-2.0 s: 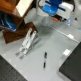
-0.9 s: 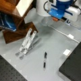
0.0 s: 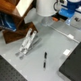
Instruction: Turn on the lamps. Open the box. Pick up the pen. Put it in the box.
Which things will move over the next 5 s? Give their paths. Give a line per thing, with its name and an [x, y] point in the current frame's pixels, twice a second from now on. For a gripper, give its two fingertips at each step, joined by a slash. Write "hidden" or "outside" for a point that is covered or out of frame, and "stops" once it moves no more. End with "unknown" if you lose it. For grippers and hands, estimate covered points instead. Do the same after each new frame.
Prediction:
gripper: [66, 16]/[77, 20] [69, 15]/[79, 19] [70, 16]/[80, 20] [69, 17]/[79, 21] [70, 20]/[76, 23] [72, 23]/[72, 23] [71, 27]/[71, 27] [71, 30]/[71, 30] [70, 32]/[70, 32] [70, 34]/[70, 34] [70, 35]/[70, 35]

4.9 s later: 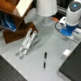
gripper: [70, 35]/[70, 35] [69, 35]/[69, 35] [69, 35]/[69, 35] [68, 36]/[68, 36] [69, 34]/[69, 34] [68, 29]/[68, 29] [68, 27]/[68, 27] [65, 26]/[69, 28] [62, 25]/[71, 30] [59, 27]/[69, 33] [60, 31]/[69, 36]

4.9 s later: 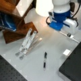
gripper: [59, 31]/[68, 36] [60, 35]/[69, 37] [57, 40]/[65, 42] [57, 49]/[65, 50] [58, 52]/[66, 53] [63, 54]/[70, 55] [64, 55]/[71, 55] [65, 54]/[73, 54] [66, 54]/[73, 54] [67, 54]/[73, 54] [69, 54]/[71, 54]

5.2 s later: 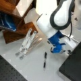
black box lid with white tab: [74, 66] [74, 65] [74, 65] [75, 65] [77, 65] [79, 67] [80, 70] hidden hidden hidden hidden
gripper: [70, 54]/[71, 54] [70, 53]/[71, 53] [71, 52]/[72, 52] [73, 51]/[75, 51] [77, 50]/[79, 50] outside outside outside outside outside outside

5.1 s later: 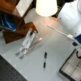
gripper: outside outside outside outside outside outside outside outside [77, 39]/outside [62, 35]/[75, 39] [54, 35]/[67, 40]

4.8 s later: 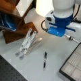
gripper: [57, 35]/[70, 39] [51, 36]/[63, 41] [46, 39]/[58, 42] [42, 43]/[54, 41] [41, 47]/[52, 44] [40, 53]/[51, 49] [40, 56]/[51, 52] [40, 58]/[50, 54] [39, 60]/[50, 57] [39, 61]/[49, 58] [39, 62]/[49, 58]

